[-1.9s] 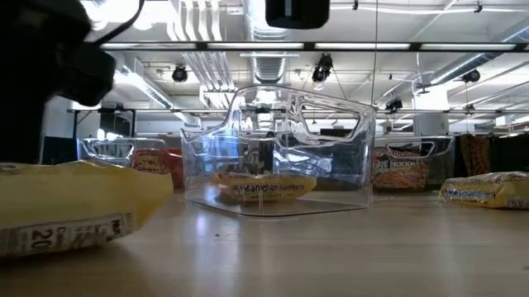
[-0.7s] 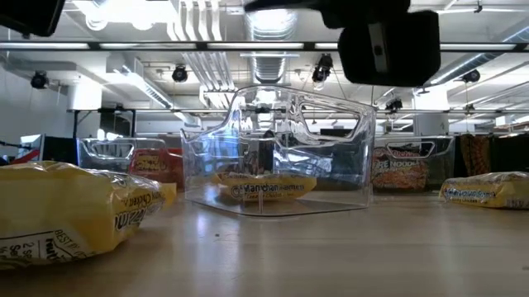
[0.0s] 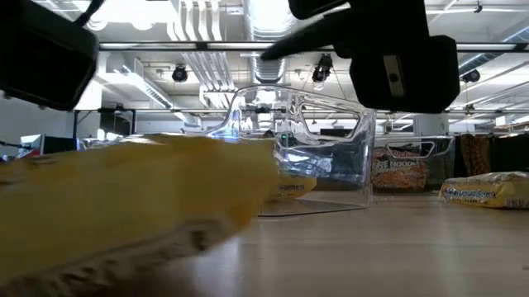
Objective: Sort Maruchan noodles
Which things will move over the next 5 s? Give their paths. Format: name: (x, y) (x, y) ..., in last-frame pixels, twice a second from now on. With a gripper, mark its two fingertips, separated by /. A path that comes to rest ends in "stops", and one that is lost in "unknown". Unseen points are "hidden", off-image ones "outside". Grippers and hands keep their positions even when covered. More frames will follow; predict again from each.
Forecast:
yellow Maruchan ramen packet: (95, 213) (157, 214) (157, 215) (156, 211) (153, 201) (150, 192) (153, 183) (126, 197) (116, 195) (105, 199) (93, 202)
robot's left gripper: outside outside/(7, 222) (4, 275)/(36, 228) outside/(6, 243) outside/(23, 245) (2, 284)/(30, 241) (83, 188)/(91, 158) outside (104, 124)/(108, 80) (86, 171)/(90, 130) (61, 196)/(62, 159)
robot's right gripper: (229, 17)/(255, 70) (288, 104)/(315, 147) (269, 147)/(316, 208) (193, 139)/(244, 203) (187, 138)/(223, 186) (196, 151)/(214, 173) (228, 149)/(238, 163) (230, 143)/(239, 156) (262, 195)/(271, 203) (260, 194)/(270, 203) (218, 145)/(241, 174)

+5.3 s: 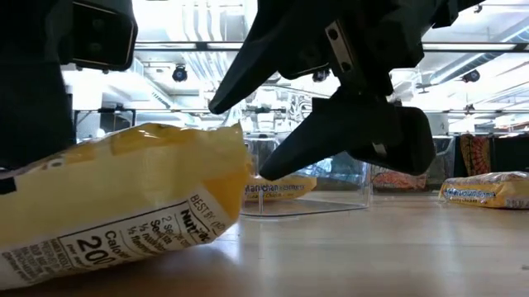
yellow Maruchan ramen packet: (87, 205) (69, 204) (69, 204) (101, 206) (128, 205) (143, 206) (141, 202) (141, 186) (142, 191) (143, 201) (145, 210)
robot's left gripper: (34, 206)/(30, 170) outside (8, 235)/outside (72, 218)/(71, 188) (113, 205)/(115, 177) (148, 149)/(146, 116) (74, 183)/(61, 145) (64, 216)/(55, 181) (53, 239)/(42, 212) (57, 238)/(49, 212) (120, 152)/(115, 112)
robot's right gripper: (213, 138)/(253, 188) (202, 133)/(243, 183) (198, 131)/(239, 180) (198, 132)/(238, 180) (223, 155)/(265, 201) (252, 140)/(290, 182) (252, 143)/(288, 183) (255, 140)/(293, 184) (243, 104)/(280, 155) (261, 101)/(298, 156) (290, 131)/(320, 167)

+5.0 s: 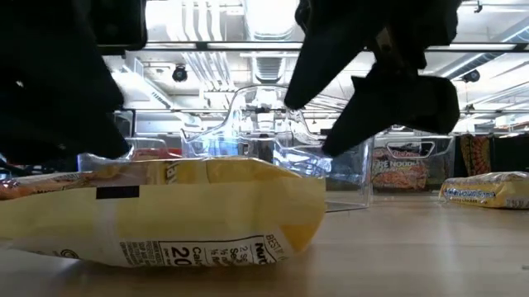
yellow Maruchan ramen packet: (145, 210) (159, 207) (163, 197) (159, 186) (157, 183) (160, 184) (172, 188) (184, 191) (183, 189) (182, 187) (153, 177)
robot's left gripper: (120, 152)/(115, 112) (133, 192)/(133, 159) (113, 210)/(110, 181) (99, 223)/(94, 197) (108, 223)/(105, 199) (124, 220)/(125, 197) (140, 214)/(144, 192) (150, 211)/(156, 188) (152, 210)/(158, 187) (156, 207)/(162, 183) (159, 181)/(165, 156)
robot's right gripper: (290, 131)/(320, 167) (291, 136)/(323, 173) (242, 94)/(280, 150) (252, 129)/(287, 185) (228, 122)/(259, 171) (226, 125)/(255, 171) (226, 128)/(255, 172) (229, 136)/(255, 175) (236, 147)/(253, 171) (240, 151)/(246, 161) (241, 149)/(248, 160)

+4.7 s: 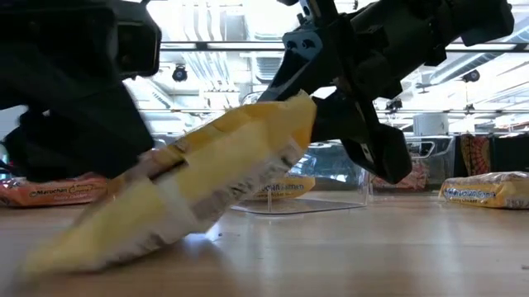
yellow Maruchan ramen packet: (182, 186) (155, 181) (182, 190) (220, 195) (222, 197) (222, 201) (214, 205) (203, 205) (175, 183) (156, 183) (147, 201)
robot's left gripper: (157, 186)/(162, 159) (155, 196)/(163, 173) (146, 225)/(155, 204) (148, 245)/(155, 230) (148, 244)/(152, 236) (149, 244)/(152, 237) (147, 244)/(151, 237) (149, 232)/(153, 223) (150, 183)/(157, 148) (168, 146)/(176, 109) (153, 191)/(163, 161)
robot's right gripper: (240, 151)/(246, 161) (241, 149)/(250, 164) (240, 153)/(264, 185) (249, 148)/(276, 185) (286, 167)/(316, 202) (246, 175)/(277, 216) (226, 173)/(256, 217) (230, 177)/(250, 207) (242, 136)/(257, 165) (245, 130)/(257, 153) (226, 158)/(240, 179)

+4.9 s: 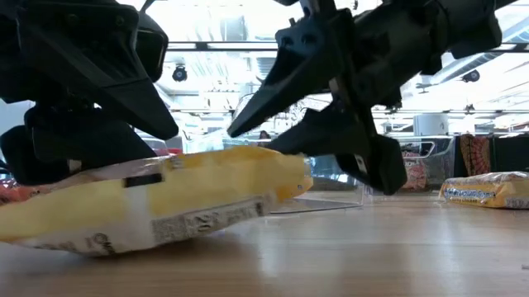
yellow Maruchan ramen packet: (145, 200) (157, 205) (126, 202) (133, 194) (149, 189) (164, 184) (174, 180) (176, 181) (211, 174) (229, 176) (219, 188)
robot's left gripper: (154, 181)/(163, 150) (144, 222)/(153, 201) (160, 142)/(165, 119) (107, 190)/(111, 170) (92, 234)/(97, 217) (109, 234)/(115, 218) (114, 232)/(121, 216) (113, 223)/(123, 202) (136, 160)/(146, 121) (162, 134)/(172, 98) (134, 194)/(147, 163)
robot's right gripper: (226, 152)/(239, 172) (248, 177)/(264, 198) (249, 175)/(273, 207) (247, 175)/(272, 207) (244, 171)/(270, 205) (204, 149)/(228, 188) (203, 151)/(223, 183) (207, 159)/(220, 180) (242, 151)/(255, 171) (253, 126)/(264, 147) (242, 173)/(255, 192)

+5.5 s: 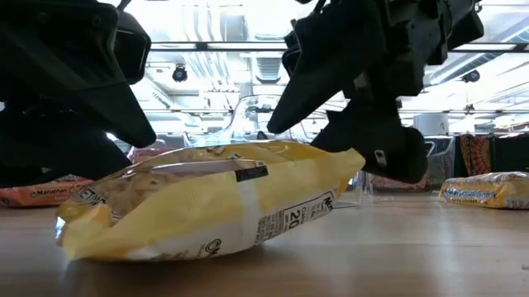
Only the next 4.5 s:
yellow Maruchan ramen packet: (208, 200) (202, 204) (192, 206) (176, 204) (161, 209) (157, 209) (166, 195) (169, 115) (206, 66) (267, 65)
robot's left gripper: (106, 233)/(116, 207) (100, 239)/(109, 214) (110, 235)/(120, 211) (121, 230)/(131, 206) (130, 207)/(142, 177) (162, 133)/(172, 101) (172, 83)/(181, 52) (167, 85)/(176, 56) (156, 102)/(166, 76) (168, 101)/(181, 79)
robot's right gripper: (268, 154)/(285, 185) (251, 189)/(281, 229) (208, 183)/(238, 231) (215, 197)/(228, 218) (221, 202)/(230, 216) (222, 175)/(230, 189) (227, 134)/(229, 142) (232, 119)/(233, 122) (266, 24)/(266, 27) (295, 31)/(295, 33)

